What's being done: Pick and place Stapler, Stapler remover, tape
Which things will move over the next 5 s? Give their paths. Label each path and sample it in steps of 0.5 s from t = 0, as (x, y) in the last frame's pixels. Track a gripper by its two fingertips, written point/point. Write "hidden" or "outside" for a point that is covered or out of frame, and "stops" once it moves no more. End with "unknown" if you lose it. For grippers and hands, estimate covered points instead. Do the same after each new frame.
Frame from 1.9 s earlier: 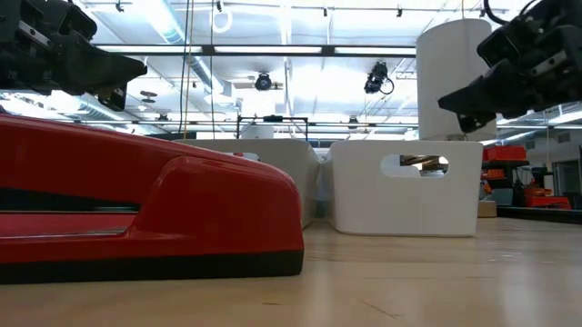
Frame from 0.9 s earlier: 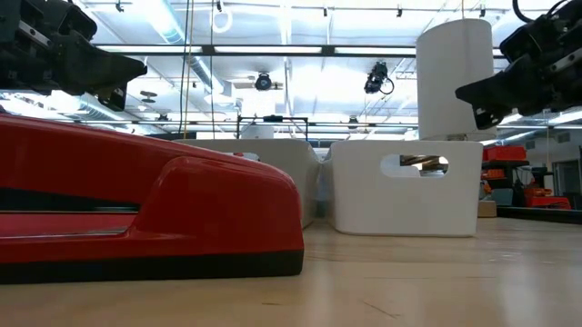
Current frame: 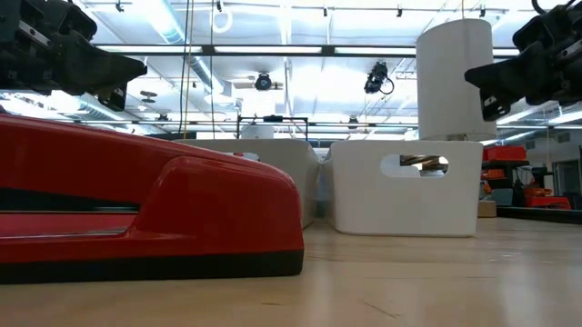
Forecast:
robot's left gripper: (144, 71)/(142, 69) (144, 71)/(142, 69) (144, 71)/(142, 69) (144, 71)/(142, 69) (144, 71)/(142, 69) (144, 71)/(142, 69) (144, 71)/(142, 69) (144, 71)/(142, 69) (144, 59)/(142, 56) (141, 27)/(139, 25) outside

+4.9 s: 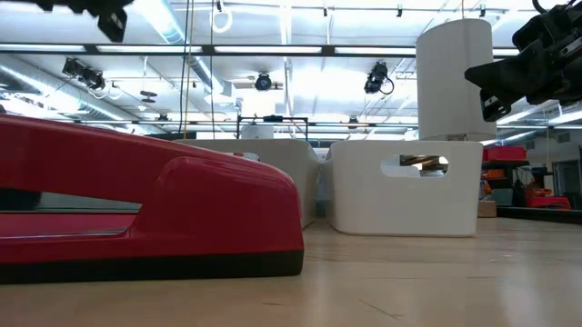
robot's left gripper: outside outside outside outside outside (206, 3)/(205, 1) (213, 49)/(213, 48) (213, 66)/(214, 64) (208, 71)/(210, 66) (200, 80)/(204, 69) (193, 107)/(189, 96)

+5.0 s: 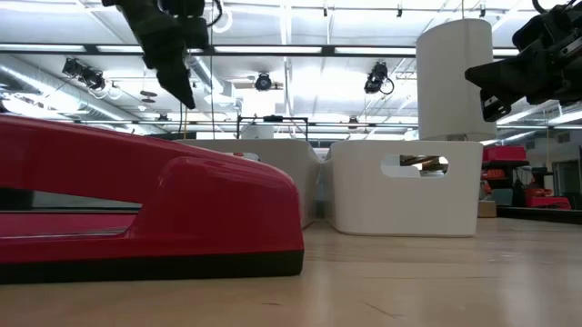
robot's left gripper: (193, 107)/(189, 96) (193, 125)/(187, 119) (185, 157)/(180, 154) (190, 177)/(183, 179) (192, 182)/(184, 184) (184, 204)/(175, 208) (181, 210)/(173, 214) stops

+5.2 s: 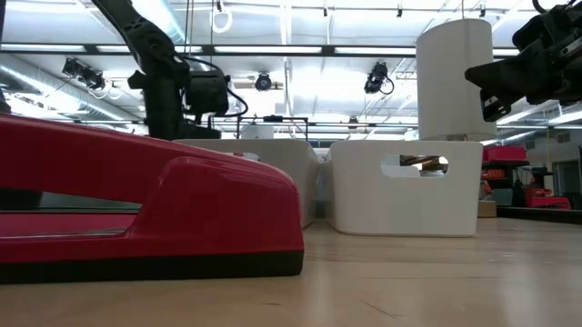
green tape roll: hidden hidden (227, 145) (245, 134) (281, 108) (299, 107) (304, 123) (307, 133) (307, 134) (306, 139) (305, 146)
robot's left gripper: (183, 203)/(180, 205) (202, 179)/(200, 180) (219, 154)/(218, 154) (246, 135)/(244, 136) (289, 108)/(287, 107) (305, 101)/(304, 100) (307, 129)/(306, 128) (310, 135)/(309, 133) (309, 135)/(309, 134) (307, 138)/(306, 137) (308, 147)/(308, 146)

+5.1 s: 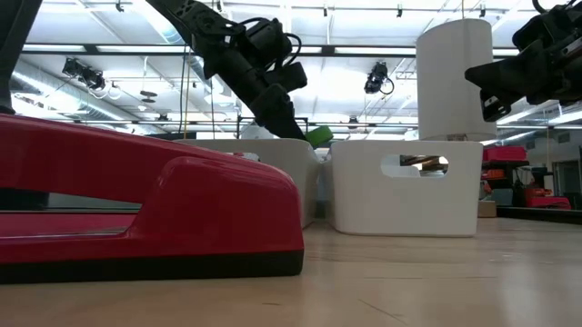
green tape roll: (305, 146) (305, 147) (304, 159) (304, 159) (304, 159) (304, 159) (304, 159) (304, 159) hidden hidden hidden
robot's left gripper: (308, 147)/(308, 147) (308, 147)/(307, 147) (308, 147)/(307, 146) (311, 144)/(310, 140) (309, 151)/(308, 146) (313, 155)/(312, 150) (315, 159)/(314, 153) (315, 158)/(314, 155) (310, 163)/(310, 163) stops

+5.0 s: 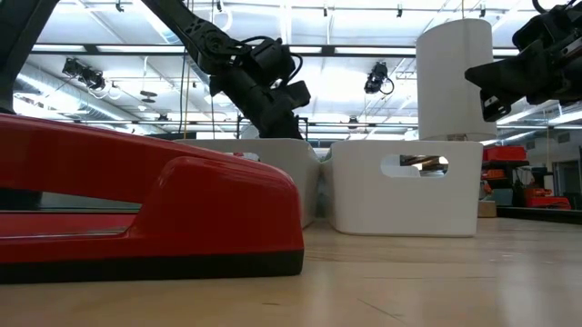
robot's left gripper: (310, 163)/(312, 160) (321, 143)/(325, 139) (311, 153)/(317, 142) (313, 168)/(318, 157) (314, 167)/(317, 159) (314, 165)/(316, 161) (313, 166)/(315, 163) (314, 160)/(315, 158) (307, 166)/(308, 164) (305, 166)/(309, 163) (294, 143)/(297, 137)

